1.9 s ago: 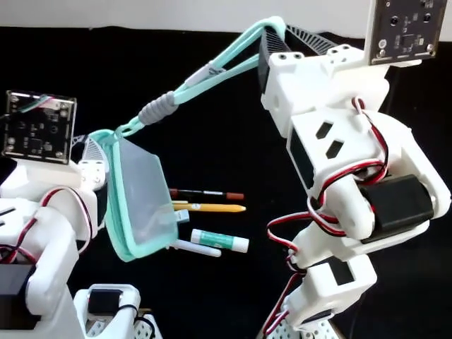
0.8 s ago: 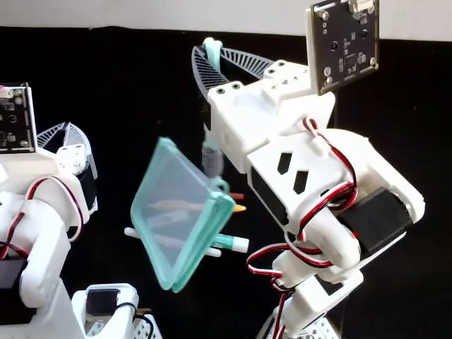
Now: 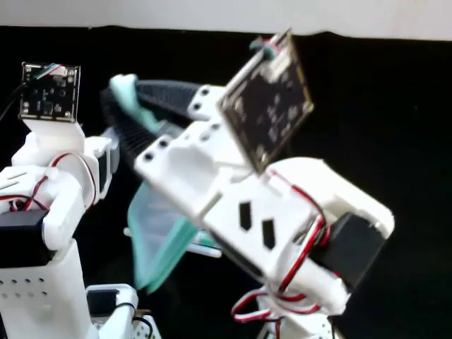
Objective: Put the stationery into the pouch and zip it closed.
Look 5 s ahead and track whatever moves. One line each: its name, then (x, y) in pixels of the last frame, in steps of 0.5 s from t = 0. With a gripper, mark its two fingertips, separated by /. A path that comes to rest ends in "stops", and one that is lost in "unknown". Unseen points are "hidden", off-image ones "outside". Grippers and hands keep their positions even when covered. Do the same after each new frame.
translucent mint zipper pouch: (168, 220) (127, 216) (141, 212) (144, 202) (147, 205) (148, 196) (147, 194) (127, 184) (101, 162) (101, 149) (101, 137)
left gripper: (101, 129)/(111, 129) (62, 130)/(88, 129) (46, 136)/(109, 138) (48, 150)/(113, 162) (56, 157)/(119, 177) (86, 164)/(136, 192) (129, 179)/(144, 189) (133, 165)/(141, 169) (107, 145)/(114, 149) (93, 141)/(100, 143) (78, 136)/(86, 136)
right gripper: (108, 90)/(128, 83) (75, 69)/(97, 63) (88, 20)/(108, 15) (107, 1)/(126, 0) (105, 0)/(123, 0) (117, 0)/(134, 0) (114, 0)/(132, 0) (157, 7)/(172, 2) (172, 60)/(198, 54) (175, 82)/(204, 72) (178, 104)/(209, 90)

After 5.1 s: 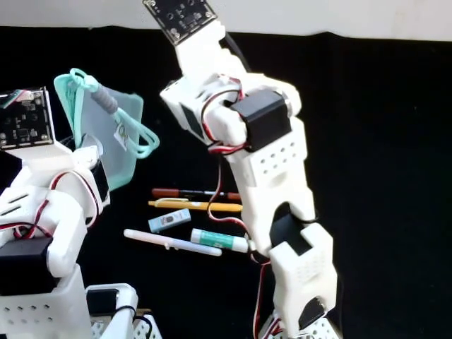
translucent mint zipper pouch: (101, 134) (106, 138) (102, 139) (100, 139) (98, 139) (95, 139) (83, 142) (73, 144) (65, 145) stops
left gripper: (76, 135)/(83, 135) (75, 139)/(83, 138) (71, 139)/(79, 138) (70, 139)/(78, 138) (69, 139)/(77, 138) (68, 140)/(76, 138) (54, 142)/(62, 140) (45, 144)/(52, 142) (38, 145)/(46, 143) stops
right gripper: (179, 109)/(210, 93) (177, 119)/(207, 103) (150, 129)/(181, 114) (136, 131)/(171, 120) (117, 118)/(148, 114) (97, 105)/(124, 108) (88, 97)/(114, 101) (70, 112)/(96, 116) (67, 123)/(94, 122) (73, 130)/(99, 121) (79, 136)/(104, 120)

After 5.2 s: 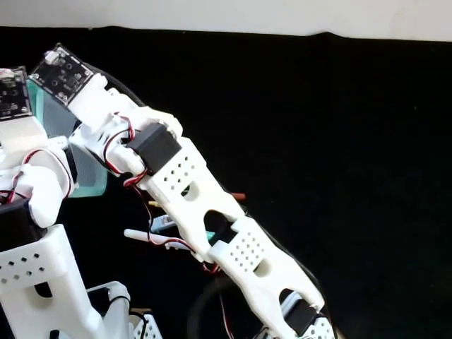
translucent mint zipper pouch: (61, 144) (64, 145) (67, 147) (69, 148) (70, 148) (72, 148) (68, 149) (64, 151) (60, 152) (54, 148) (59, 167)
left gripper: (38, 145)/(46, 143) (40, 146)/(48, 145) (42, 148)/(50, 147) (44, 149)/(52, 148) (44, 149)/(52, 148) (45, 148)/(53, 147) (44, 149)/(54, 147) (42, 153)/(69, 147) (41, 157)/(83, 148) (16, 150)/(70, 129) (2, 135)/(32, 110)
right gripper: (82, 139)/(107, 119) (88, 129)/(107, 114) (93, 119)/(107, 108) (99, 109)/(107, 102) (110, 101)/(118, 94) (131, 85)/(140, 80) (138, 50)/(147, 44) (94, 44)/(104, 36) (51, 39)/(61, 29) (38, 30)/(48, 19) (35, 24)/(45, 13)

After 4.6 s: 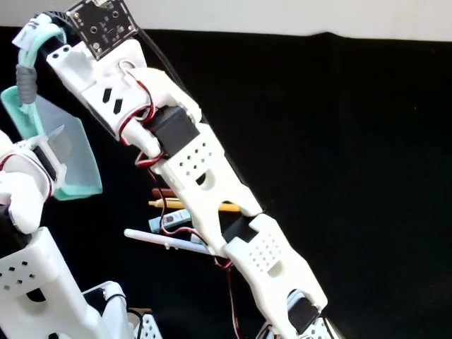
translucent mint zipper pouch: (53, 147) (60, 172) (53, 160) (49, 156) (51, 162) (51, 163) (50, 160) (48, 157) (56, 152) stops
left gripper: (11, 148)/(64, 126) (0, 131)/(24, 107) (0, 122)/(14, 98) (0, 118)/(12, 97) (0, 121)/(21, 109) (0, 122)/(16, 115) (0, 121)/(12, 118) (0, 119)/(8, 120) (4, 110)/(28, 119) (8, 118)/(30, 130) (10, 117)/(30, 129)

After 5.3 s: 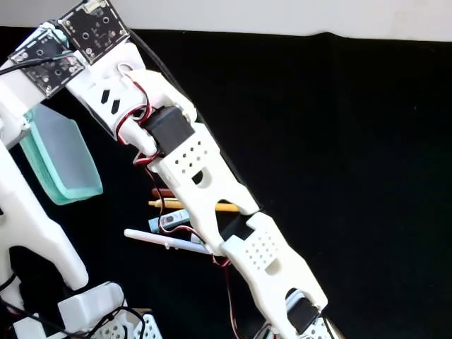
translucent mint zipper pouch: (57, 153) (56, 153) (55, 153) (53, 152) (51, 152) (48, 152) (46, 154) (43, 155) stops
left gripper: (11, 116)/(30, 128) (11, 116)/(26, 126) (12, 117)/(23, 124) (10, 118)/(19, 124) (7, 118)/(15, 124) (4, 119)/(10, 124) (2, 120)/(6, 125) (1, 122)/(2, 127) (0, 123)/(0, 128) stops
right gripper: (43, 34)/(53, 23) (43, 34)/(53, 24) (44, 34)/(54, 24) (45, 36)/(55, 26) (47, 38)/(57, 28) (49, 40)/(59, 31) (51, 43)/(61, 33) (53, 45)/(62, 35) stops

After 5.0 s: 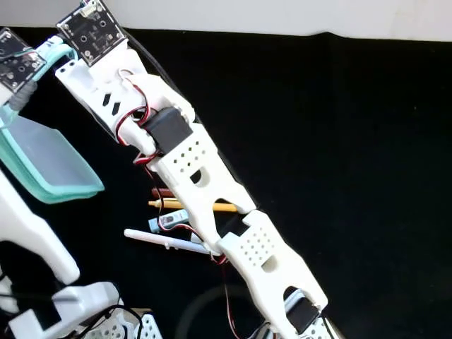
translucent mint zipper pouch: (42, 158) (47, 153) (53, 147) (56, 144) (55, 143) (53, 144) (52, 145) (65, 138) (78, 130) (86, 128) (85, 136)
left gripper: (0, 126)/(0, 131) (1, 120)/(3, 125) (2, 114)/(6, 119) (1, 114)/(7, 119) (0, 119)/(5, 124) (0, 121)/(3, 126) (2, 123)/(2, 128) (13, 114)/(15, 120) (23, 104)/(27, 111) (29, 103)/(34, 110) (29, 112)/(33, 119)
right gripper: (53, 47)/(62, 37) (83, 53)/(92, 44) (114, 59)/(122, 51) (151, 57)/(160, 50) (181, 47)/(190, 41) (185, 52)/(200, 45) (193, 63)/(218, 56) (201, 73)/(227, 67) (209, 83)/(237, 77) (217, 88)/(245, 83) (224, 87)/(252, 82)

